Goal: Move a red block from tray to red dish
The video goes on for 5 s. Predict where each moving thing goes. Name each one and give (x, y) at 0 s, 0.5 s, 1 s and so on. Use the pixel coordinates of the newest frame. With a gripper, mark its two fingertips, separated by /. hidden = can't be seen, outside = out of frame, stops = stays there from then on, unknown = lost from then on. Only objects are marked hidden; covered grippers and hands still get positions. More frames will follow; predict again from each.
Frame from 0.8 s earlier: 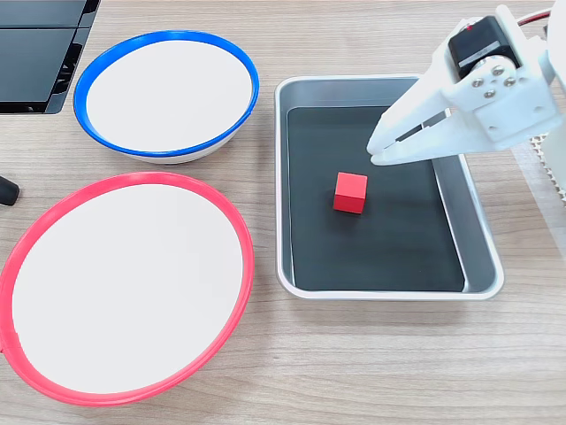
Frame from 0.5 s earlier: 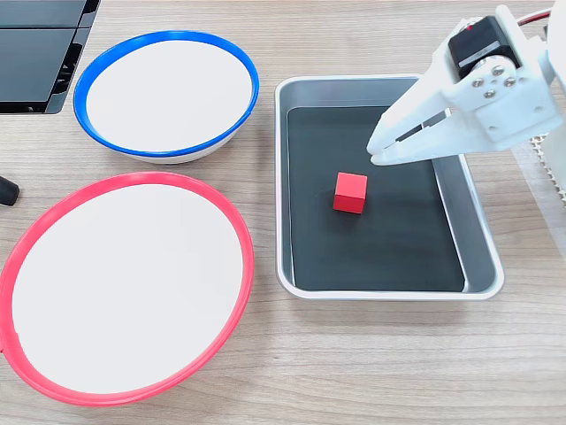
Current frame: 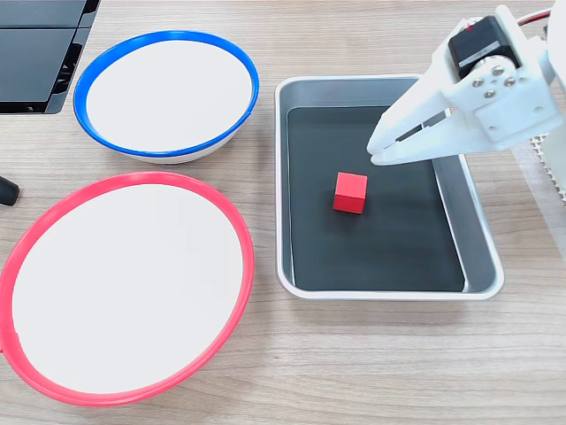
red block: (350, 192) (350, 192) (350, 192) (350, 192) (350, 189) (325, 176) (211, 175) (170, 218) (148, 270) (133, 305) (133, 305)
gripper: (383, 134)/(383, 134) (383, 134)/(383, 134) (382, 61)/(382, 61) (360, 159)/(354, 184) (349, 183)/(347, 208) (346, 157)/(343, 167) (232, 133)/(218, 140) (167, 271)/(156, 282) (160, 288)/(144, 306) (113, 228)/(59, 252) outside

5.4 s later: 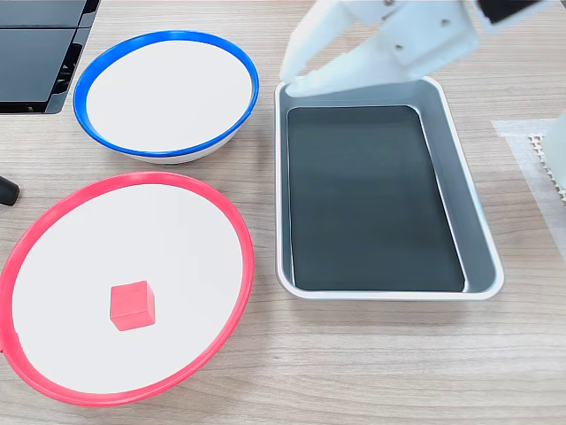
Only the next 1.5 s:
gripper: (282, 63)/(282, 63) (373, 102)/(373, 102) (381, 109)/(381, 109) (381, 109)/(381, 109)

